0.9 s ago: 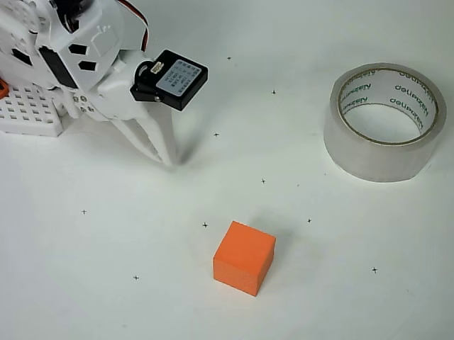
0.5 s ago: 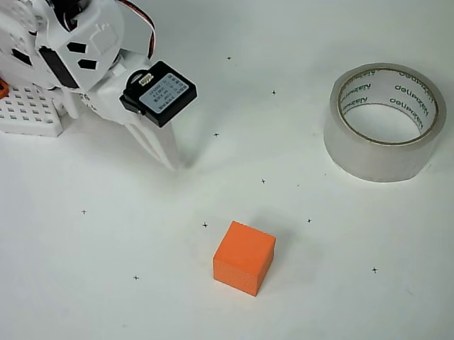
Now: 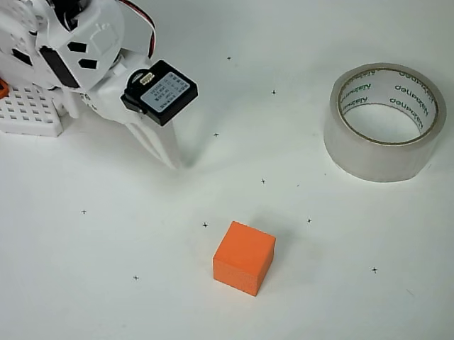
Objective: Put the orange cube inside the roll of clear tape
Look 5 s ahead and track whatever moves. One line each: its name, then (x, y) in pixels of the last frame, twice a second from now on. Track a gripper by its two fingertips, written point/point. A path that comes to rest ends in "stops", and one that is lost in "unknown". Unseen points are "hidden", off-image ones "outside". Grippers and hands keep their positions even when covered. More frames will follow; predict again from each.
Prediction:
white robot gripper: (174, 169)/(179, 168) (181, 170)/(187, 168) (190, 169)/(195, 169) (195, 173)/(208, 176) (199, 181)/(224, 186) (204, 188)/(240, 197) (206, 200)/(254, 210) (209, 212)/(268, 223) (211, 223)/(275, 234) (212, 234)/(280, 246) (213, 243)/(283, 256)

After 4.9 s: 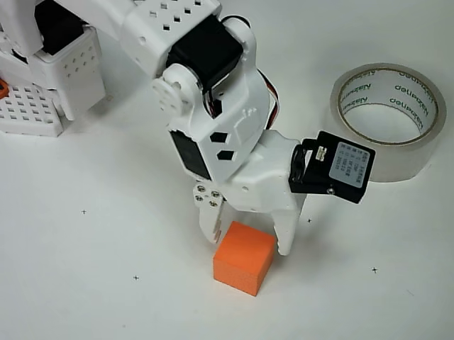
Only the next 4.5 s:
orange cube: (244, 258) (244, 258) (245, 260) (260, 234) (283, 197) (320, 143) (357, 90) (376, 65) (383, 61) (381, 101)
white robot gripper: (214, 242)/(284, 255) (211, 248)/(280, 261) (217, 256)/(275, 268) (231, 233)/(289, 242) (255, 200)/(312, 204) (293, 152)/(349, 147) (332, 104)/(385, 91) (351, 82)/(402, 65) (357, 76)/(407, 60) (341, 84)/(410, 62)

